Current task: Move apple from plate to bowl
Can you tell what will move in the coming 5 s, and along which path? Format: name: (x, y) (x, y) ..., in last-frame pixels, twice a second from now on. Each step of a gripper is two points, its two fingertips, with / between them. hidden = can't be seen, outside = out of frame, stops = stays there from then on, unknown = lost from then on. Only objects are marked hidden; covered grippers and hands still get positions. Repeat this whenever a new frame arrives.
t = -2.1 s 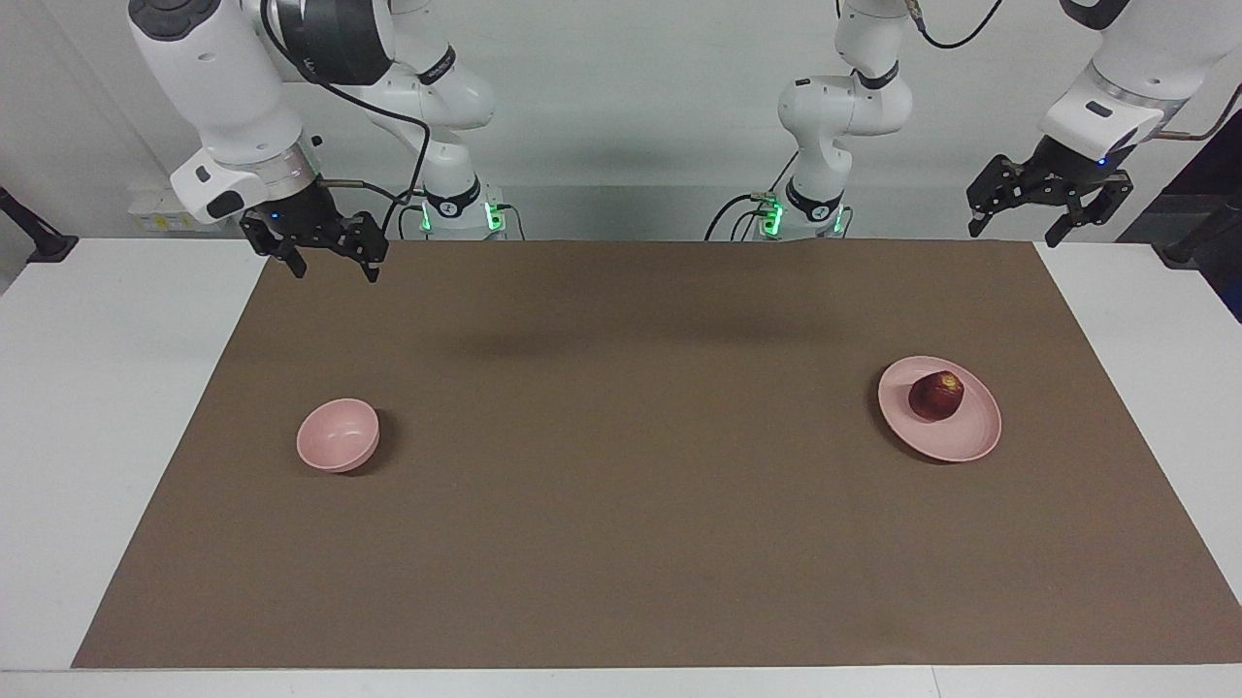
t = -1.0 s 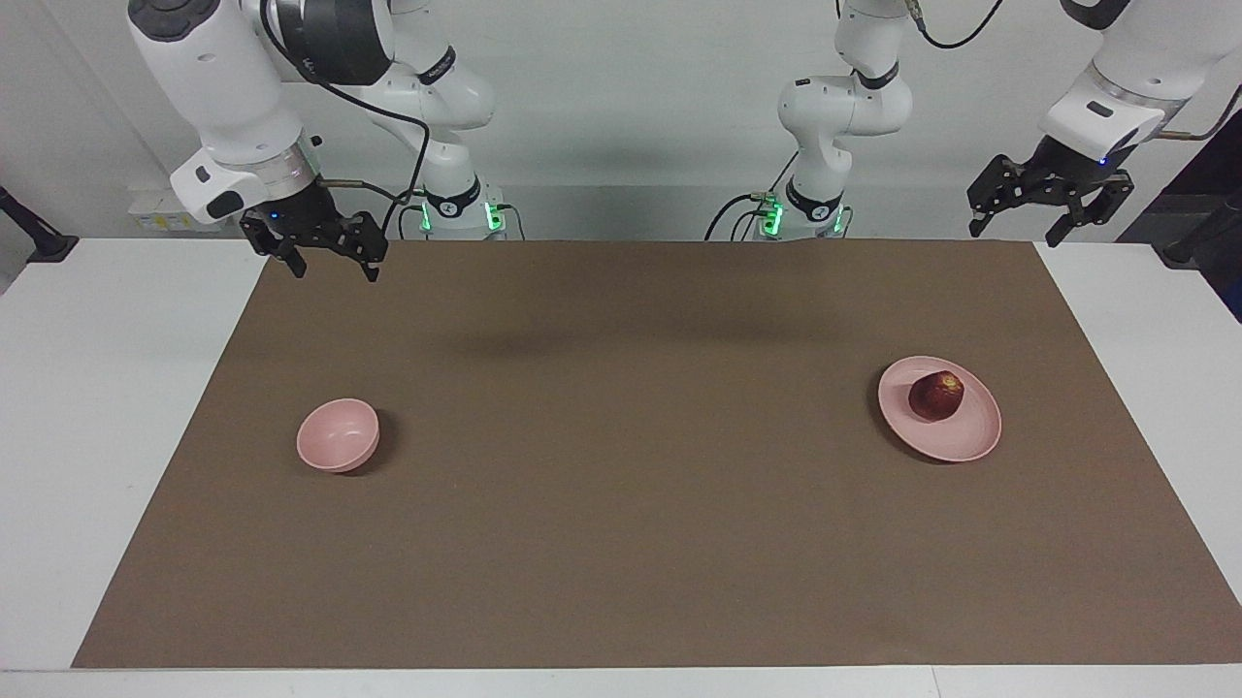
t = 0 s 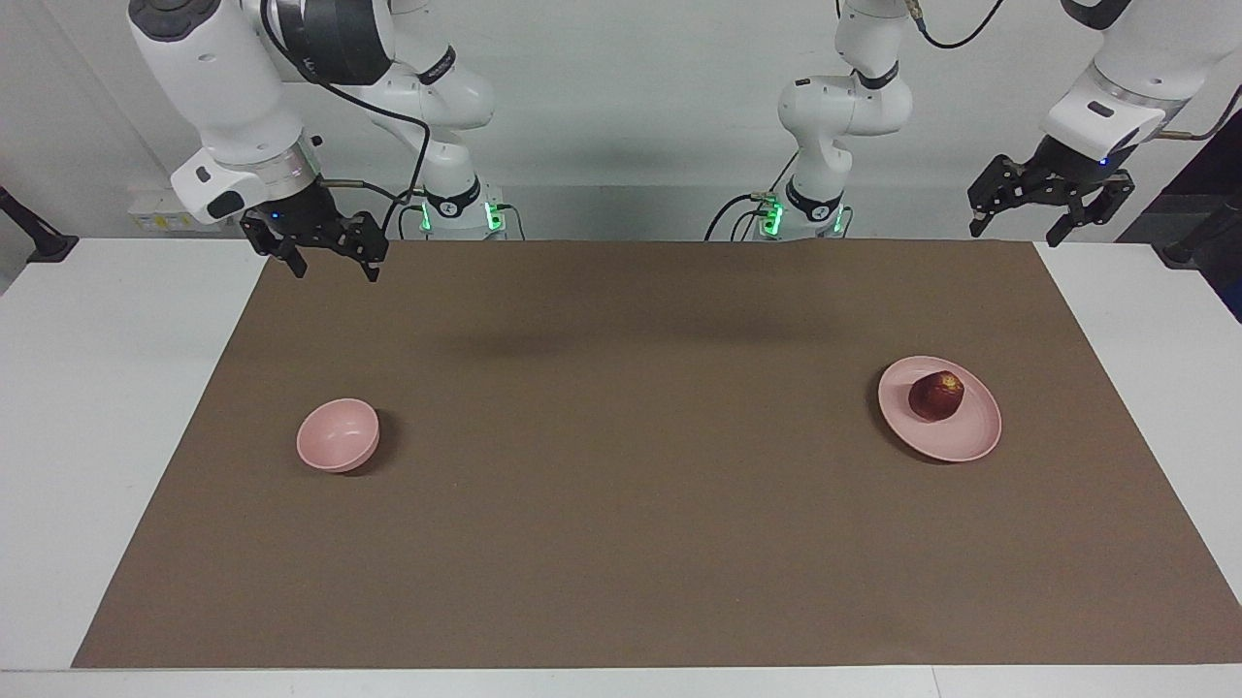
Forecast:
red apple: (935, 396) (935, 396) (935, 396) (935, 396) (935, 396) (935, 396) (935, 396) (935, 396) (934, 393) (928, 381) (888, 359)
robot's left gripper: (979, 231)/(1050, 240) (979, 231)/(1050, 240) (978, 232)/(1050, 240) (959, 273)/(1027, 281) (940, 314)/(1003, 324) (930, 337)/(989, 347) (916, 378)/(973, 387) (916, 402)/(961, 409) (917, 403)/(959, 409) (911, 387)/(955, 396) (851, 357)/(890, 369)
robot's right gripper: (305, 271)/(372, 275) (305, 271)/(372, 275) (305, 271)/(372, 275) (305, 271)/(372, 275) (305, 271)/(372, 275) (305, 271)/(372, 275) (305, 271)/(372, 275) (329, 273)/(392, 277) (406, 268)/(452, 286) (465, 253)/(499, 281) (509, 240)/(535, 274)

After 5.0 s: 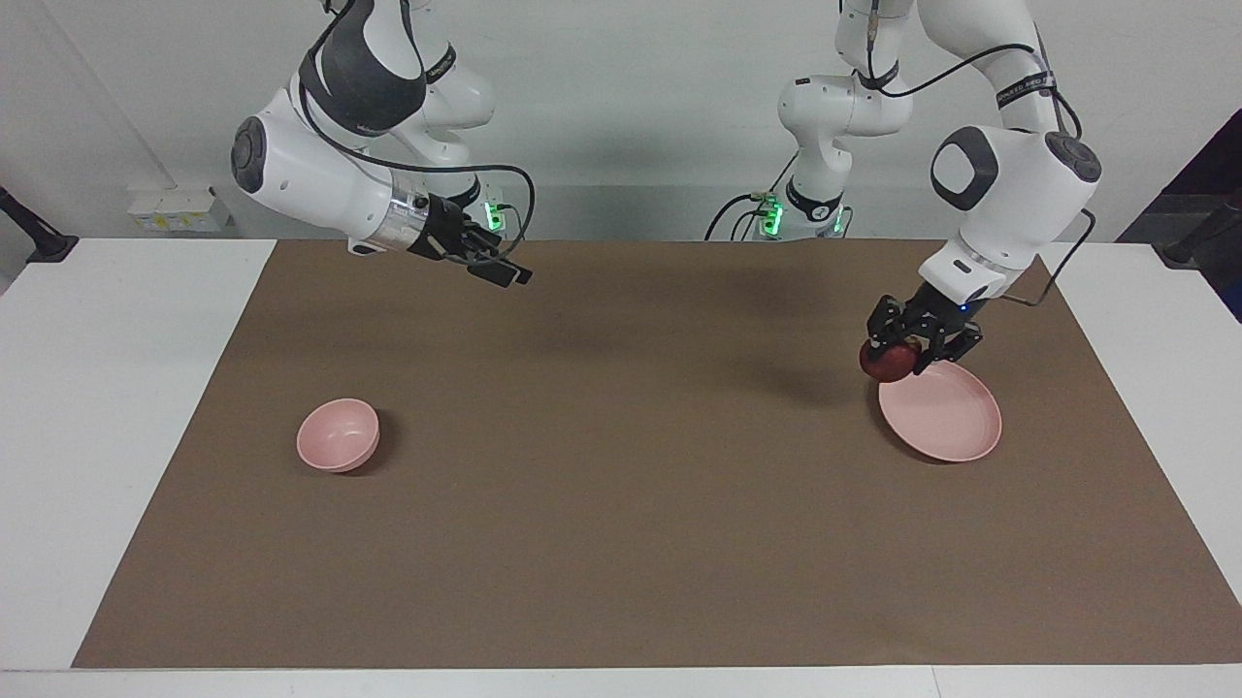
red apple: (887, 359) (801, 343) (733, 327) (711, 325) (663, 324) (652, 326) (652, 326) (650, 326) (628, 329) (586, 336) (558, 343)
robot's left gripper: (848, 357)/(887, 369) (766, 339)/(798, 355) (714, 324)/(744, 343) (673, 317)/(704, 335) (654, 322)/(684, 340) (635, 329)/(665, 346) (635, 331)/(665, 348) (632, 325)/(668, 345) (642, 304)/(684, 328) (735, 325)/(789, 340) (828, 341)/(889, 347)
robot's right gripper: (510, 240)/(536, 273) (547, 247)/(568, 284) (605, 284)/(617, 325) (605, 299)/(613, 342) (616, 311)/(622, 355) (644, 306)/(653, 349) (651, 313)/(658, 350) (650, 314)/(657, 349) (622, 318)/(631, 353) (582, 326)/(590, 361) (537, 340)/(550, 371)

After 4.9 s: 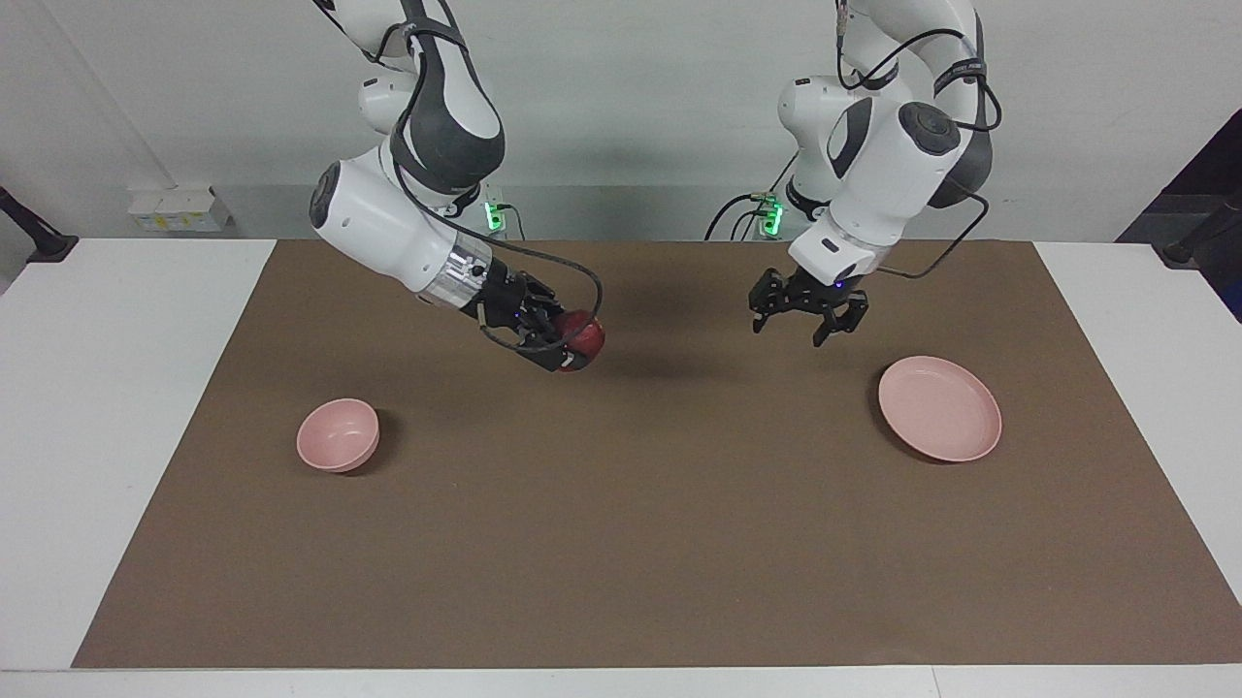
red apple: (576, 337) (511, 357) (443, 377) (379, 397) (346, 416) (334, 431) (340, 435) stops
robot's left gripper: (802, 341)/(861, 349) (873, 305)/(941, 312) (902, 268)/(973, 275) (950, 253)/(1023, 262) (966, 252)/(1039, 261) (967, 251)/(1040, 260) (964, 241)/(1034, 250) stops
robot's right gripper: (551, 335)/(560, 368) (505, 351)/(528, 375) (438, 371)/(476, 386) (345, 404)/(393, 413) (301, 427)/(349, 433) (320, 437)/(364, 442) (295, 435)/(352, 443) (285, 393)/(345, 403) (281, 320)/(344, 329) (286, 259)/(351, 267) (282, 260)/(349, 267)

